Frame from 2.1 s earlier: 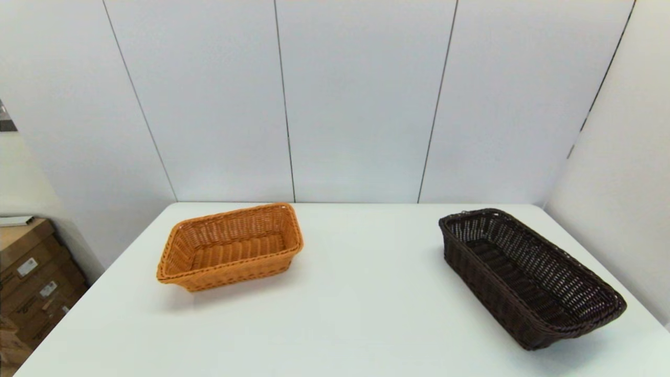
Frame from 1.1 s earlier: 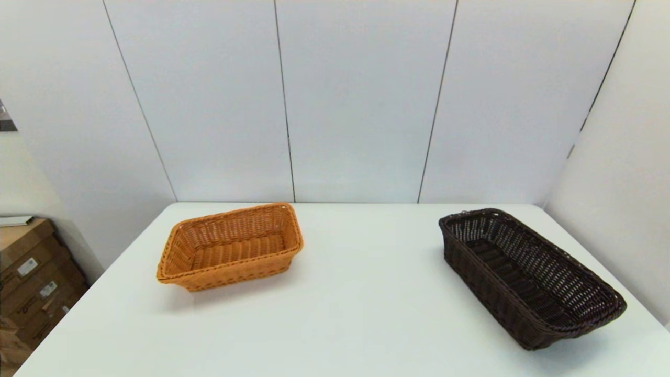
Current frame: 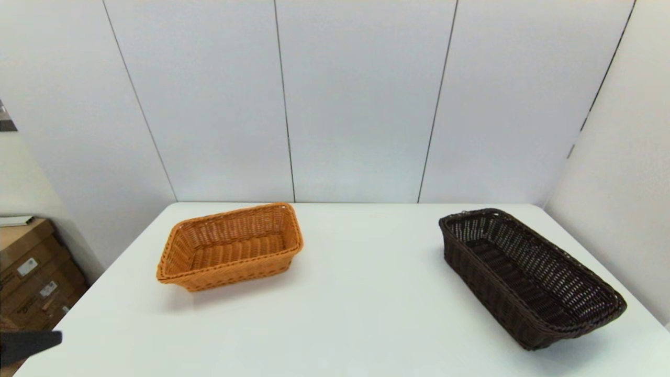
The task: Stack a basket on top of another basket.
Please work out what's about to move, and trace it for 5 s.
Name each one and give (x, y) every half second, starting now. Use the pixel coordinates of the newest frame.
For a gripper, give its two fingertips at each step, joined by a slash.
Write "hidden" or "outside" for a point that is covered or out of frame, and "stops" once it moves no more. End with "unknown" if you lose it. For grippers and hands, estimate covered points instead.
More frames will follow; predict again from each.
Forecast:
orange wicker basket: (231, 247) (231, 247) (231, 247) (231, 247) (231, 247) (231, 247) (231, 247) (233, 241) (243, 236) (262, 237) (294, 241)
robot's left gripper: outside/(55, 337) (70, 301)/(140, 266) (125, 276)/(176, 246) (145, 273)/(190, 246) (158, 275)/(199, 249) (163, 278)/(204, 253) (166, 276)/(202, 255) (185, 265)/(191, 261) (192, 260)/(197, 257) (202, 252)/(207, 249) (240, 260)/(245, 258)

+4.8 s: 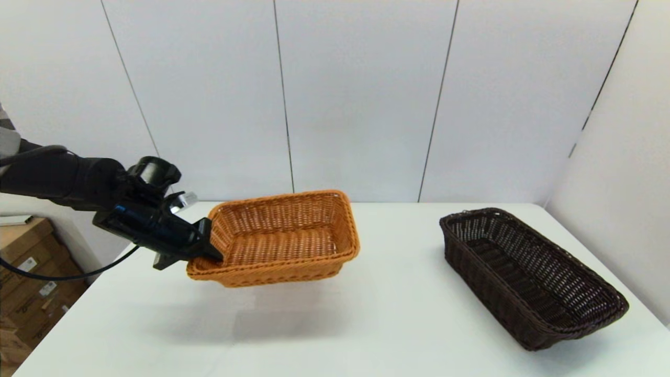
orange wicker basket: (276, 239) (319, 244) (331, 251) (339, 262) (345, 270) stops
robot's left gripper: (222, 259)/(226, 256) (257, 260)/(262, 257) (272, 263)/(277, 261) (283, 270)/(288, 269) (285, 276)/(290, 274) (286, 277)/(291, 275) (284, 277)/(293, 274) (272, 272)/(300, 263) (201, 237)/(245, 222) outside/(61, 322) outside

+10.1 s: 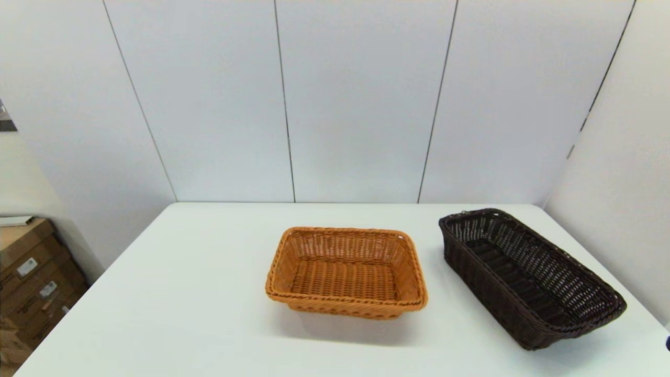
dark brown wicker basket: (527, 278) (527, 278) (527, 278) (527, 278) (527, 278) (527, 278) (527, 278) (527, 278) (532, 275) (540, 265) (545, 254)
robot's right gripper: (662, 346)/outside (604, 313)/outside (581, 309)/(655, 355) (562, 304)/(628, 357) (548, 309)/(609, 358) (545, 314)/(603, 363) (548, 320)/(606, 369) (557, 332)/(596, 366) (574, 343)/(582, 350) (584, 334)/(592, 341) (604, 300)/(611, 308)

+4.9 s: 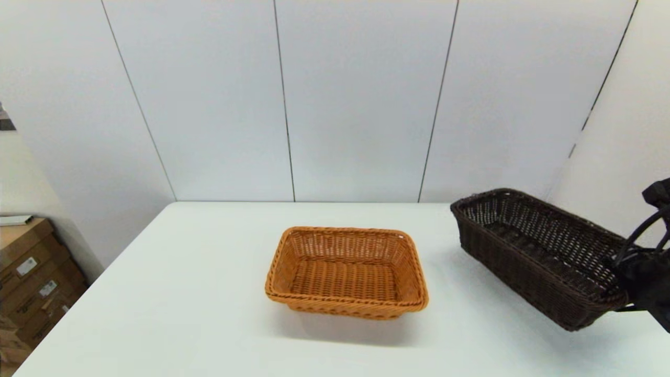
dark brown wicker basket: (546, 257) (533, 239) (507, 237) (472, 247) (441, 254) (398, 253) (370, 240) (356, 239) (347, 242) stops
robot's right gripper: (601, 303)/(608, 311) (599, 280)/(607, 288) (558, 273)/(565, 280) (546, 277)/(554, 283) (516, 271)/(524, 276) (467, 263)/(475, 267) (436, 245)/(443, 248) (418, 248)/(424, 250) (409, 248)/(416, 251) (405, 247)/(411, 250) (404, 247)/(410, 249)

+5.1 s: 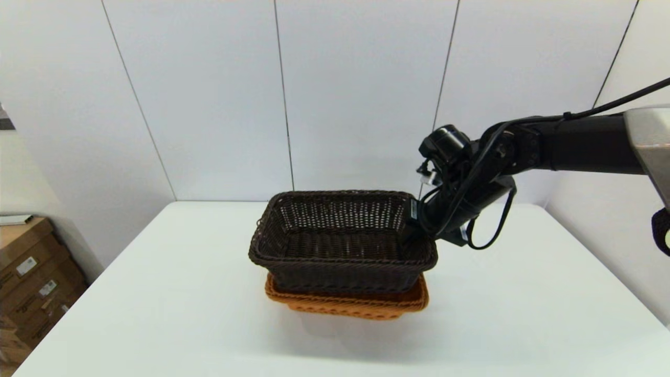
robot's right gripper: (404, 247)/(411, 249) (408, 248)/(414, 250) (407, 252)/(413, 254) (407, 253)/(413, 256) (406, 257)/(412, 260) (405, 258)/(411, 260) (404, 256)/(410, 258) (403, 252)/(408, 255) (395, 249)/(416, 258) (401, 220)/(435, 237) (481, 179)/(535, 205)

